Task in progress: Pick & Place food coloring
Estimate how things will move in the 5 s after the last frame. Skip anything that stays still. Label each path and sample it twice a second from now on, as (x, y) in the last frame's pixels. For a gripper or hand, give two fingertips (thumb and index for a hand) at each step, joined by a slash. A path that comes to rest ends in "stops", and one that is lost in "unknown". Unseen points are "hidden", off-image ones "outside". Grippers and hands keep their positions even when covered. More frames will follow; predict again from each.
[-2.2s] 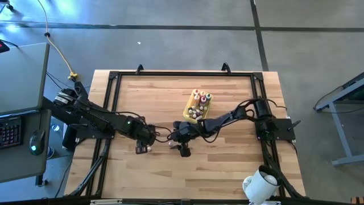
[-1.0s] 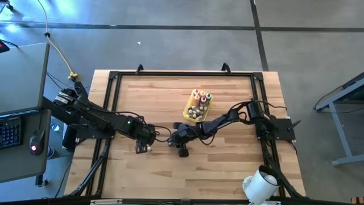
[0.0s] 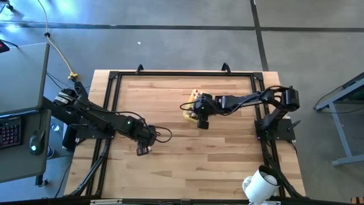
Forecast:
small white-capped food coloring bottle: (149, 149) hidden hidden hidden hidden hidden hidden hidden (192, 106) stops
robot's left gripper: (147, 136)/(148, 142) (148, 139)/(149, 145) (149, 144)/(149, 150) (149, 145)/(150, 151) (150, 145)/(150, 147) (177, 127)/(177, 131) (197, 106)/(197, 109) (195, 104)/(196, 110) (161, 88)/(162, 95) (145, 101)/(146, 108) (144, 109)/(145, 116)
robot's right gripper: (195, 116)/(196, 112) (185, 110)/(187, 104) (184, 110)/(185, 105) (184, 110)/(185, 105) (187, 110)/(188, 105) (215, 95)/(218, 90) (218, 91)/(222, 87) (217, 91)/(221, 87) (224, 92)/(228, 86) (227, 101)/(229, 95) (227, 108)/(228, 103)

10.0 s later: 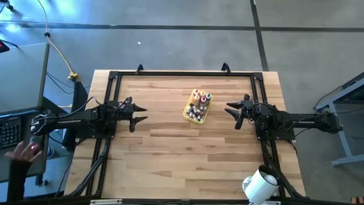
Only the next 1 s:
human hand: (6, 154)/(23, 142) (21, 144)/(34, 140) (33, 136)/(44, 138)

